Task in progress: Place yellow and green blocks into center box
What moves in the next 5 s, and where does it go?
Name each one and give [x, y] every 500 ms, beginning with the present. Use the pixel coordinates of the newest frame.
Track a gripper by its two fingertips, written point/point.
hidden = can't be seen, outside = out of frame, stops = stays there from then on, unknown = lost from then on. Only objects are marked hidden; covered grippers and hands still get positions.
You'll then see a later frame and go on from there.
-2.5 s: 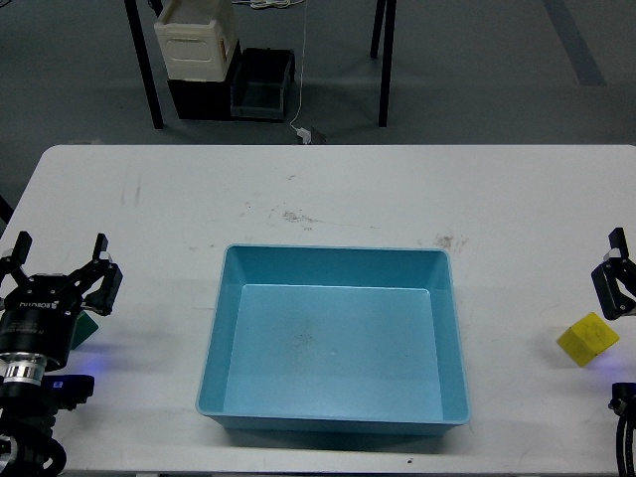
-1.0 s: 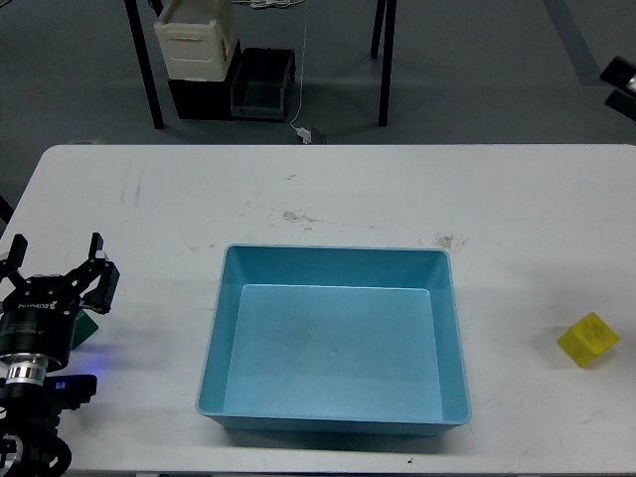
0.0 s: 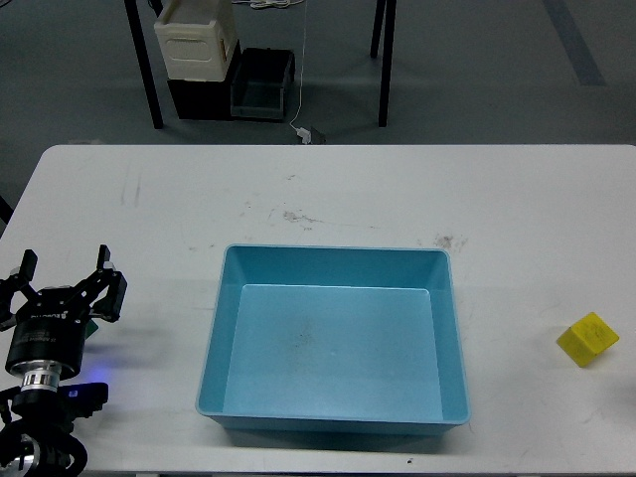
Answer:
yellow block: [587, 339] [587, 339] [587, 339] [587, 338] [587, 338] [595, 294] [581, 159] [428, 106] [361, 252] [350, 320] [358, 325]
left gripper: [104, 247]/[31, 251] [105, 247]/[32, 251] [107, 248]/[34, 255] [108, 252]/[35, 258] [108, 255]/[37, 262] [108, 255]/[37, 262] [107, 254]/[35, 262] [99, 250]/[27, 259] [78, 241]/[8, 253] [65, 235]/[0, 248] [53, 217]/[0, 230]
right gripper: outside [584, 338]/[624, 299] [578, 338]/[615, 301] [575, 347]/[610, 311] [571, 357]/[604, 321] [581, 312]/[616, 282] [562, 181]/[604, 154] [416, 139]/[454, 94] [365, 278]/[380, 237] [359, 341]/[365, 304] [353, 344]/[359, 295]

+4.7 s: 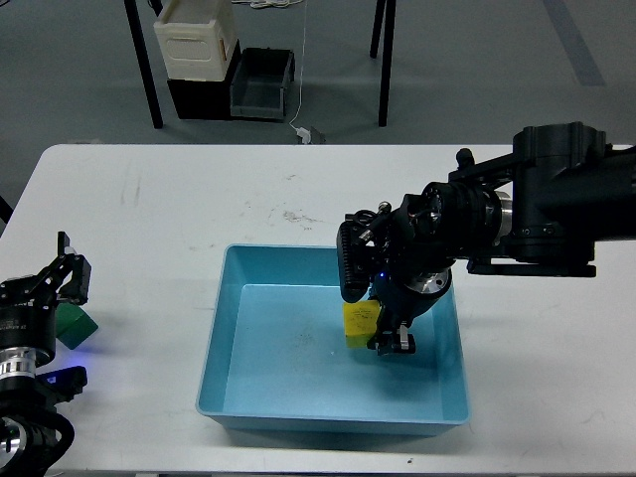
left gripper: [63, 234]/[0, 246] [46, 206]/[0, 219] [16, 174]/[0, 185] outside outside [109, 140]/[69, 116] [113, 207]/[76, 174] [116, 305]/[85, 261] [107, 318]/[76, 276] [99, 328]/[68, 288] [95, 325]/[68, 291]
right gripper: [371, 344]/[376, 308] [341, 344]/[347, 285] [250, 189]/[278, 146] [249, 39]/[291, 26] [431, 13]/[484, 0] [588, 95]/[624, 78] [625, 173]/[634, 165] [628, 196]/[634, 191] [626, 206]/[634, 202] [624, 214]/[634, 211] [624, 217]/[634, 214]

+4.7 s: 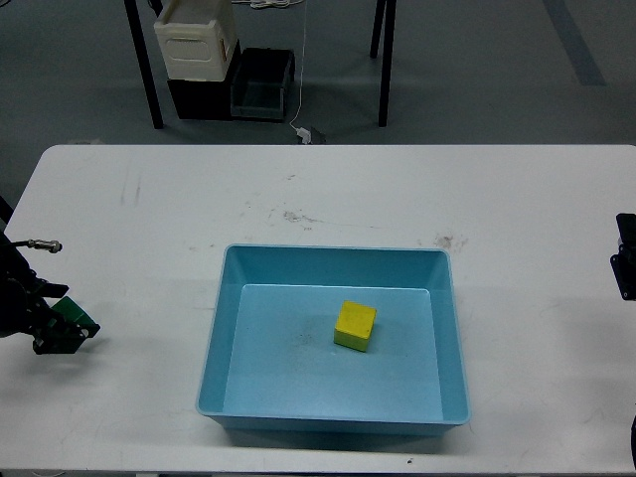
green block: [69, 322] [66, 319] [92, 255] [212, 243] [305, 289] [286, 311] [277, 317] stops
left gripper: [98, 328]/[68, 289] [92, 323]/[69, 293] [113, 257]/[91, 232] [230, 251]/[218, 215] [324, 308]/[320, 264] [305, 332]/[303, 291] [294, 344]/[293, 300] [363, 293]/[338, 250] [251, 58]/[195, 36] [167, 19]/[89, 0] [129, 101]/[34, 71]
right gripper: [624, 216]/[634, 213] [624, 218]/[634, 216] [624, 220]/[634, 218] [625, 223]/[634, 222] [623, 225]/[634, 223] [624, 222]/[634, 220] [624, 218]/[634, 216] [618, 207]/[634, 201] [583, 126]/[634, 97] [528, 96]/[611, 47] [542, 139]/[621, 112]

